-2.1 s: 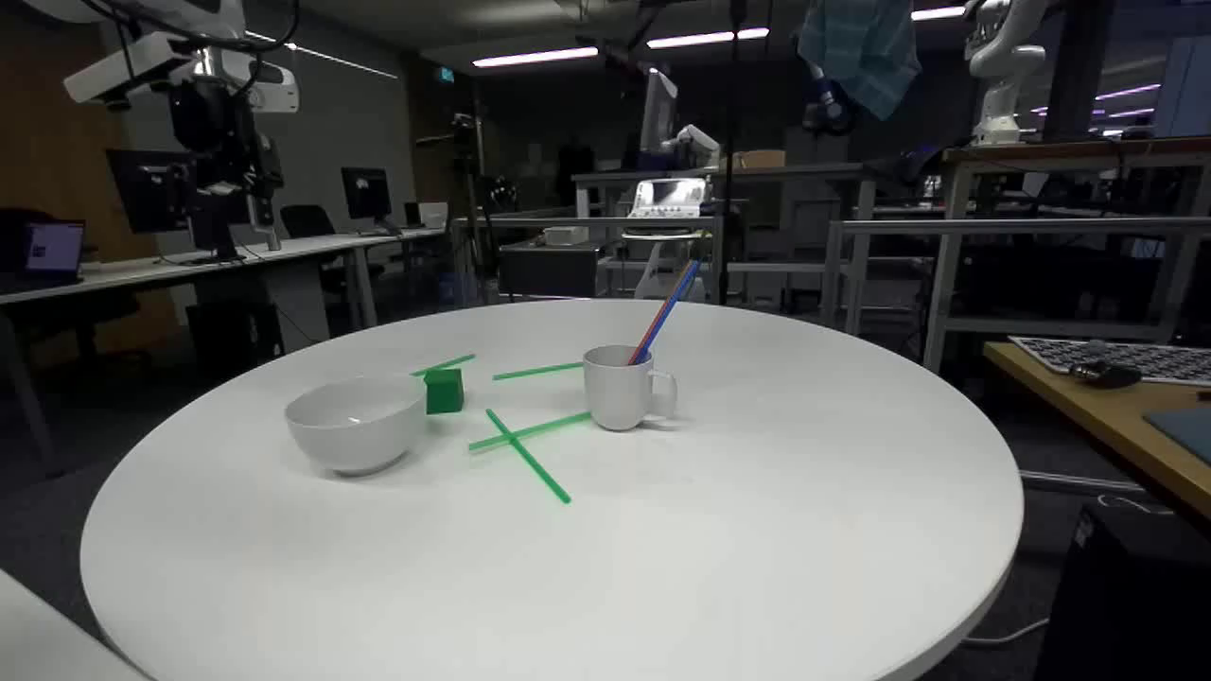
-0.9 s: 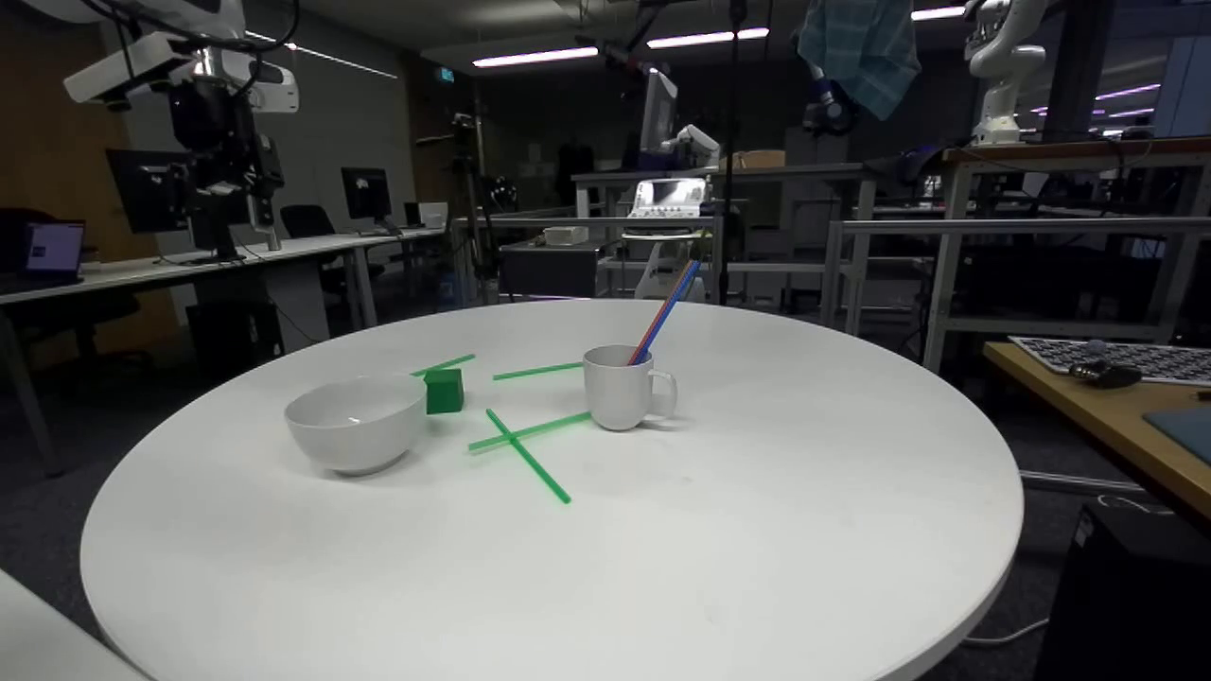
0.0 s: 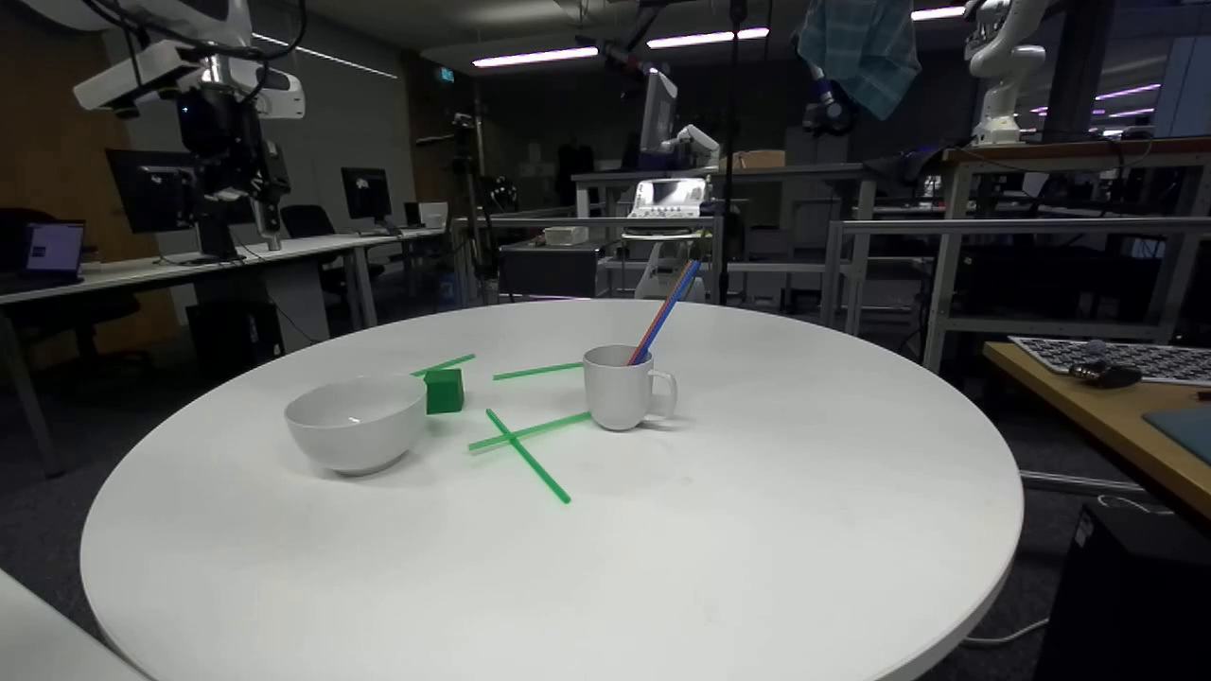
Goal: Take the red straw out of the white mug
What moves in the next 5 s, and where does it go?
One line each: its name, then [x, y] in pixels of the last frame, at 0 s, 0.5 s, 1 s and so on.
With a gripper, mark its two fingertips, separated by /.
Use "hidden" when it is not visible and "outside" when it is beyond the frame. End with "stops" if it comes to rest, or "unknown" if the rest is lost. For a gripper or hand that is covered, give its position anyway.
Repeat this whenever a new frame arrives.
gripper: [272, 236]/[218, 253] [333, 254]/[283, 267] [389, 234]/[343, 246] [418, 236]/[375, 246] [456, 215]/[414, 225] [468, 208]/[425, 219] [470, 211]/[426, 222] [528, 232]/[479, 244] [600, 223]/[547, 235] [630, 222]/[576, 226] [641, 250]/[586, 248]

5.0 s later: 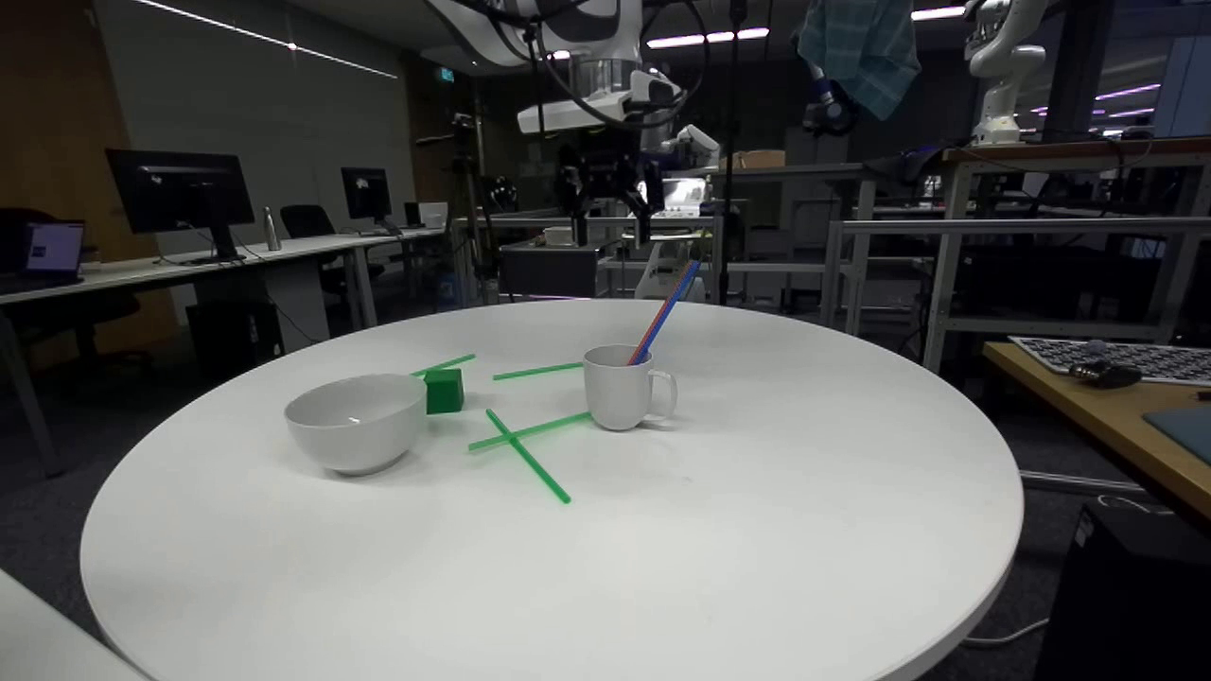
gripper: [641, 250]/[586, 248] [652, 286]/[595, 281] [667, 290]/[607, 292] [672, 294]/[611, 296] [667, 289]/[608, 289] [674, 286]/[615, 285] [674, 287]/[614, 285] [680, 293]/[621, 291] [683, 299]/[623, 296] [664, 301]/[630, 298] [647, 298]/[646, 297]

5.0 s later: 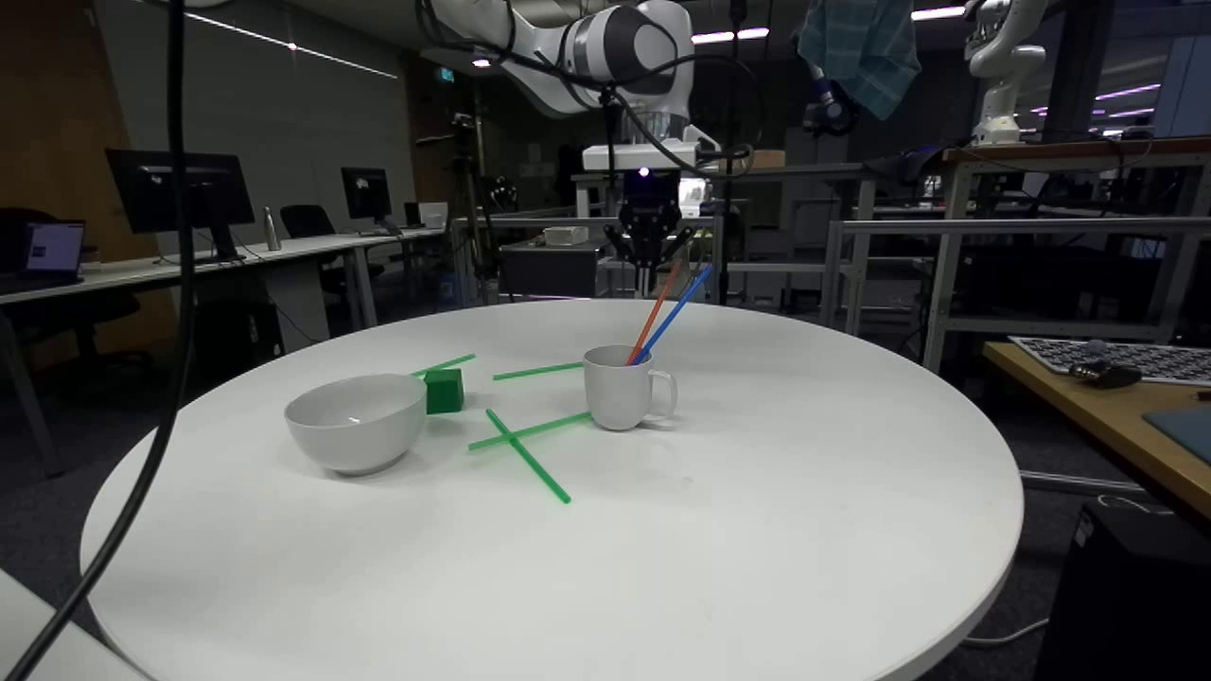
red straw: [641, 339] [641, 339] [641, 339] [641, 339] [640, 340] [638, 337] [637, 332] [634, 325] [612, 292] [588, 264] [565, 263]
blue straw: [653, 340] [653, 340] [653, 340] [653, 341] [654, 342] [656, 343] [658, 344] [659, 345] [639, 351] [623, 356] [623, 356]
gripper: [647, 298]/[646, 297] [661, 298]/[630, 296] [676, 296]/[617, 292] [681, 308]/[624, 304] [674, 314]/[628, 308] [655, 314]/[644, 313] [649, 313]/[648, 313] [646, 284]/[645, 284] [625, 234]/[624, 234] [597, 223]/[596, 223] [568, 224]/[567, 224]

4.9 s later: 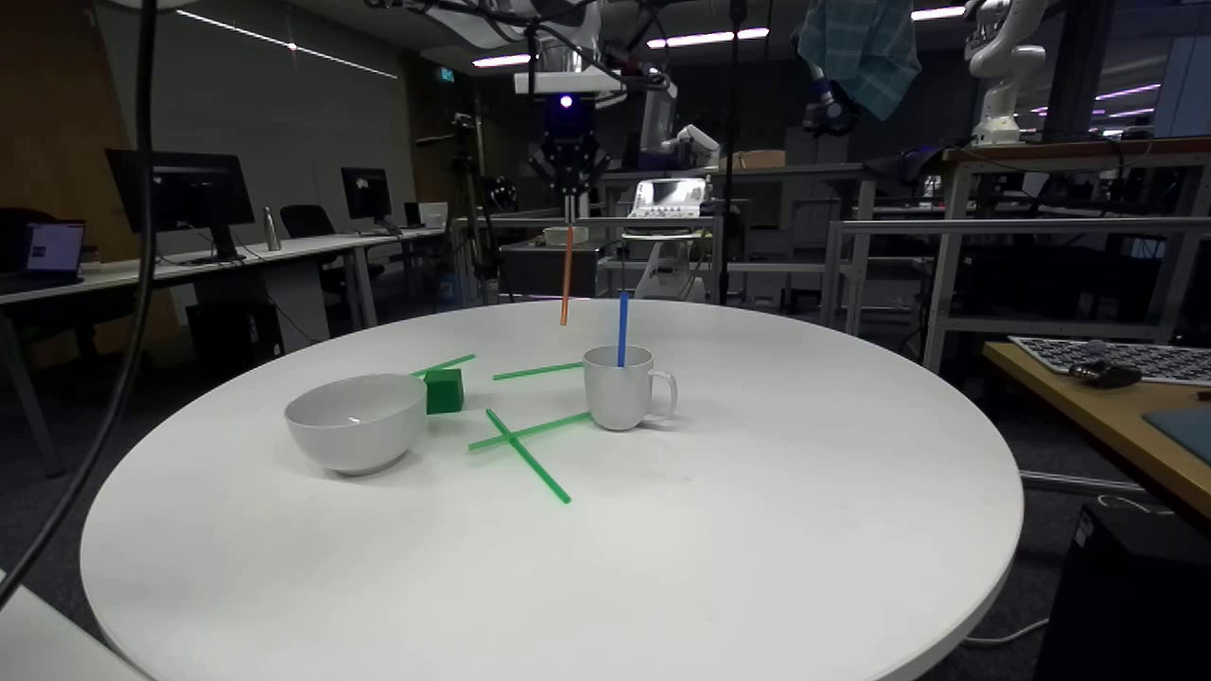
red straw: [568, 261] [557, 268] [545, 278] [536, 287] [530, 303] [530, 314] [533, 327] [535, 345] [533, 358] [531, 371] [528, 384]
gripper: [573, 224]/[573, 224] [559, 231]/[558, 231] [546, 243]/[545, 243] [536, 252]/[535, 253] [529, 267]/[528, 267] [527, 278]/[526, 278] [532, 293]/[531, 293] [534, 309]/[534, 309] [532, 332]/[531, 332] [532, 345]/[531, 345] [531, 352]/[531, 352]

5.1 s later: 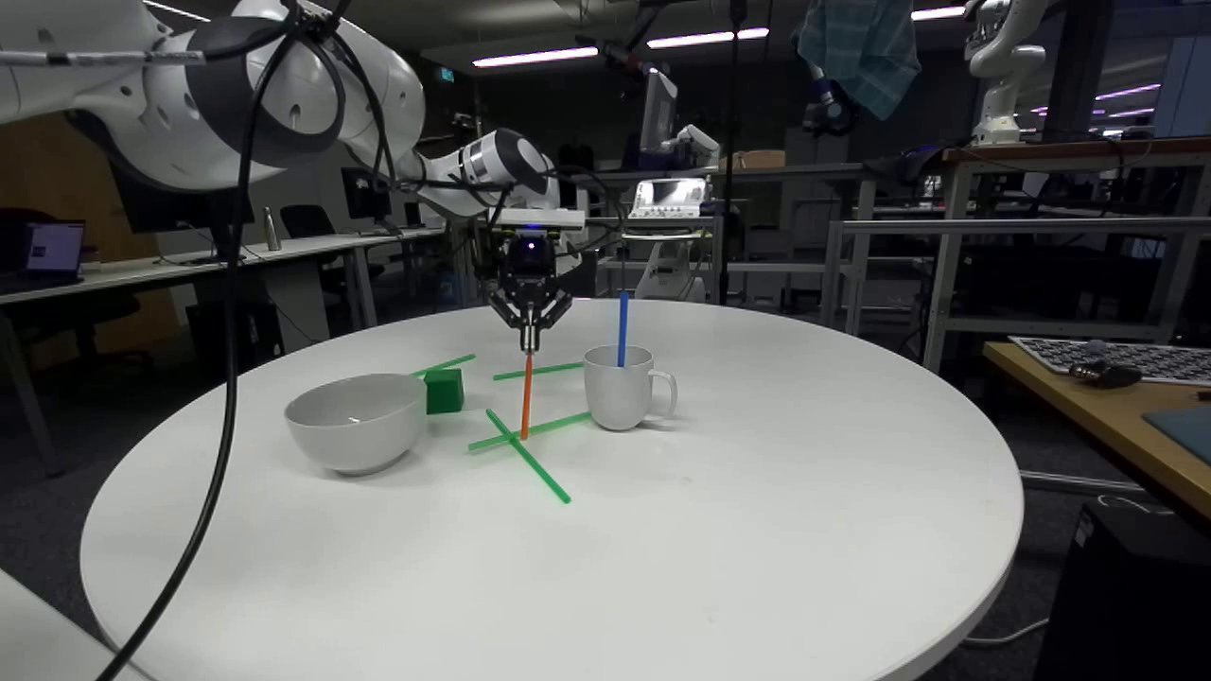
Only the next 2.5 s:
red straw: [528, 386] [530, 416] [556, 418] stops
gripper: [531, 353]/[530, 353] [541, 356]/[519, 356] [559, 339]/[504, 340] [563, 281]/[505, 286] [568, 226]/[511, 235] [570, 223]/[513, 232]

